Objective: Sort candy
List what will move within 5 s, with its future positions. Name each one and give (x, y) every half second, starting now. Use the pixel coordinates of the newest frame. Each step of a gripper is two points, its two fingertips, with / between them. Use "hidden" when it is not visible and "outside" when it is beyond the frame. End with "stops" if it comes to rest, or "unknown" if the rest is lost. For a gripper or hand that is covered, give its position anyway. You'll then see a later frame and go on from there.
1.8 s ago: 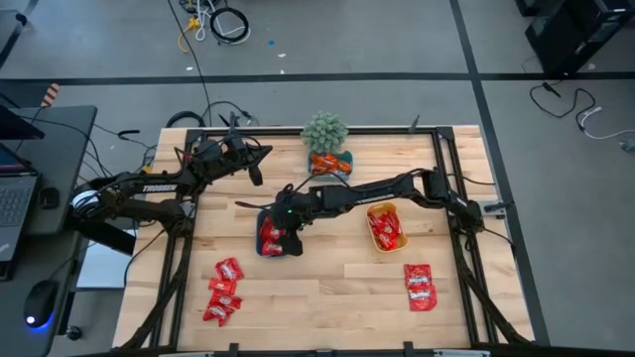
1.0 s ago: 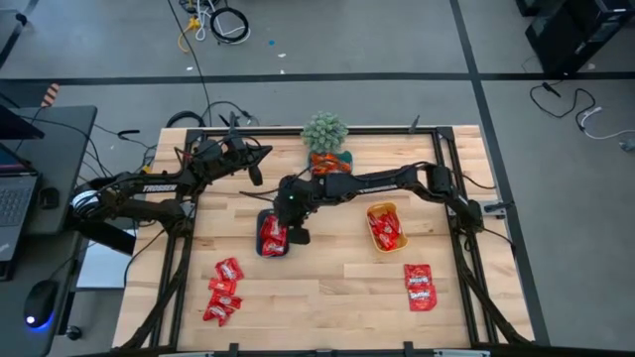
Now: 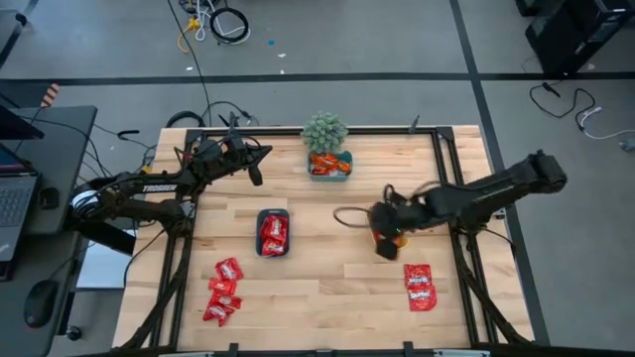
red Skittles packet: (418, 276) (418, 276) (418, 276) (411, 274) (352, 235) (300, 225) (273, 230) stops
robot's right gripper: (372, 230)/(372, 230) (419, 272)/(420, 265) (417, 277)/(418, 263) (414, 272)/(414, 271) (360, 237)/(360, 236) (298, 221)/(298, 221) (275, 231)/(275, 231) (277, 229)/(275, 221) (273, 227)/(271, 216) (275, 228)/(275, 228) (274, 227)/(274, 227)

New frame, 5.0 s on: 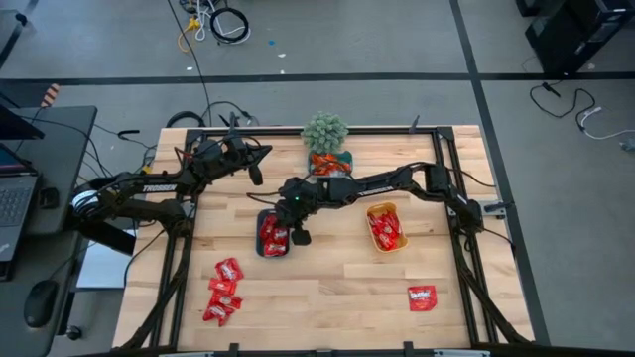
robot's right gripper: (274, 227)/(274, 227) (316, 226)/(314, 220) (372, 250)/(373, 241) (415, 284)/(416, 270) (416, 295)/(415, 281) (404, 298)/(403, 293) (410, 294)/(408, 287) (415, 292)/(414, 284) (414, 296)/(414, 295) (406, 293)/(406, 293) (420, 315)/(418, 307)

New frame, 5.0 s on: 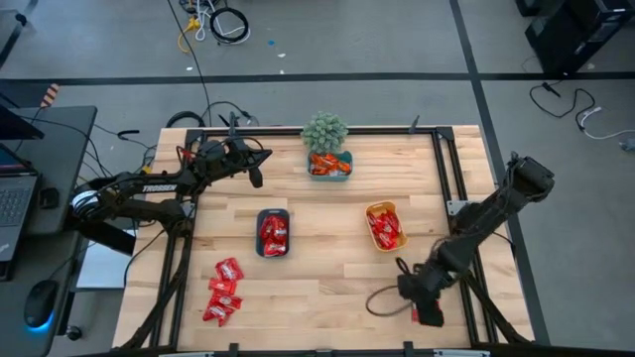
red Skittles packet: (425, 310) (425, 311) (424, 308) (403, 290) (404, 292) hidden (402, 289) (401, 288) (398, 286) (379, 272) (321, 233)
robot's right gripper: (420, 315)/(418, 307) (429, 310)/(426, 294) (425, 304)/(422, 292) (403, 276)/(403, 276) (399, 288)/(397, 283) (407, 296)/(403, 283) (395, 278)/(395, 278) (412, 299)/(409, 285) (408, 296)/(404, 281) (389, 277)/(388, 276) (328, 228)/(327, 226)

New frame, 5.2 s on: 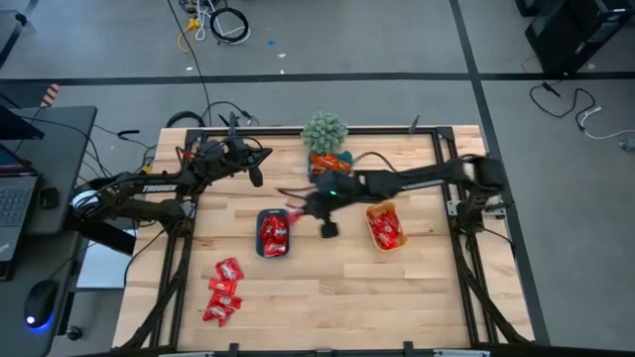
red Skittles packet: (296, 216) (267, 230) (270, 232) stops
red Skittles packet: (229, 270) (229, 270) (229, 270) (229, 270) (229, 270) (229, 270) hidden (229, 270) (230, 270) (230, 270) (276, 224)
robot's left gripper: (272, 149)/(273, 150) (272, 149)/(273, 150) (272, 151)/(272, 151) (280, 159)/(280, 159) (285, 184)/(285, 184) (252, 223)/(252, 223) (235, 262)/(235, 265) (226, 259)/(230, 269) (225, 260)/(229, 268) (240, 254)/(241, 256) (271, 221)/(271, 222)
robot's right gripper: (304, 216)/(303, 214) (272, 231)/(272, 229) (275, 239)/(274, 225) (295, 213)/(295, 208) (323, 201)/(323, 201) (332, 198)/(332, 198) (331, 199)/(331, 199) stops

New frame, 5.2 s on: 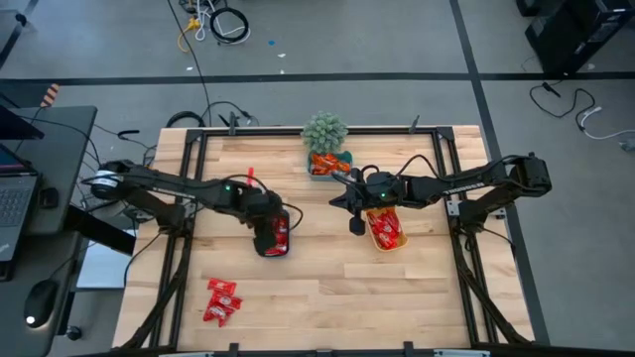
robot's left gripper: (272, 225)/(273, 228) (273, 228)/(275, 238) (268, 228)/(269, 239) (275, 233)/(275, 233) (288, 226)/(288, 227) (286, 221)/(286, 221) (274, 228)/(274, 228) (253, 276)/(253, 276) (232, 315)/(233, 316) (216, 314)/(223, 322) (212, 307)/(222, 319)
robot's right gripper: (330, 204)/(330, 204) (329, 205)/(329, 205) (328, 204)/(328, 204) (328, 204)/(328, 204) (327, 204)/(327, 204) (327, 205)/(327, 205) (327, 205)/(327, 205) (327, 207)/(327, 207) (327, 213)/(327, 213) (327, 218)/(327, 218) (327, 218)/(327, 218)

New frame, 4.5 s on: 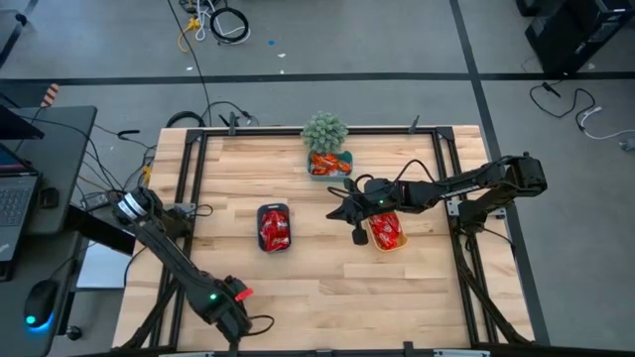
red Skittles packet: (275, 228) (275, 228) (275, 228) (275, 228) (275, 228) hidden hidden hidden hidden hidden (253, 230)
red Skittles packet: (276, 230) (276, 230) (276, 230) (276, 230) (276, 230) (274, 231) (264, 233) (259, 233) (255, 233) stops
red Skittles packet: hidden hidden hidden hidden hidden (270, 239) (262, 238) (257, 237) (253, 236) stops
dark blue bin: (274, 228) (274, 228) (274, 228) (274, 228) (274, 228) (274, 228) (266, 228) (261, 228) (258, 227) stops
robot's left gripper: (216, 314)/(223, 322) (212, 307)/(222, 319) (210, 308)/(221, 320) (218, 322)/(220, 324) (248, 271)/(248, 271) (282, 226)/(282, 226) (273, 233)/(273, 233) (264, 233)/(264, 239) (254, 228)/(254, 237) (246, 227)/(246, 236) (266, 241)/(266, 241)
robot's right gripper: (327, 218)/(327, 218) (327, 218)/(327, 218) (327, 218)/(327, 218) (327, 218)/(327, 218) (328, 218)/(328, 218) (335, 208)/(335, 208) stops

